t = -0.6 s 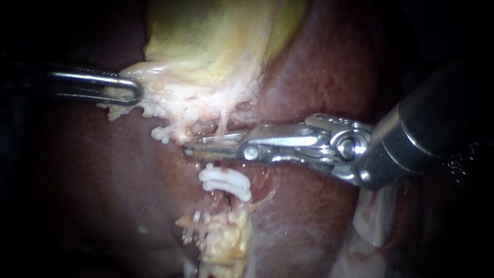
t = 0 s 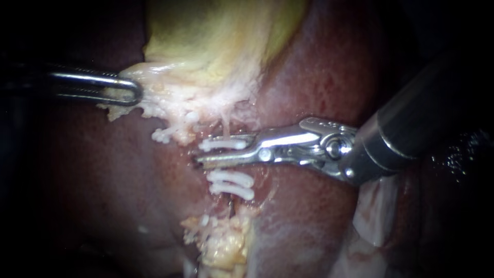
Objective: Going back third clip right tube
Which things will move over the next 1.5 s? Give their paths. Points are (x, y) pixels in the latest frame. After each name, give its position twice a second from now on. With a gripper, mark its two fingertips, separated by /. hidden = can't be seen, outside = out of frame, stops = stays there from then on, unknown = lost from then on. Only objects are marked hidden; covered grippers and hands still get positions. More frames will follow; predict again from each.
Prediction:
white surgical clip: (223, 144) (226, 141) (227, 140) (233, 140)
right gripper: (198, 154)/(196, 163) (235, 141)/(226, 171) (278, 136)/(276, 179) (300, 133)/(303, 181)

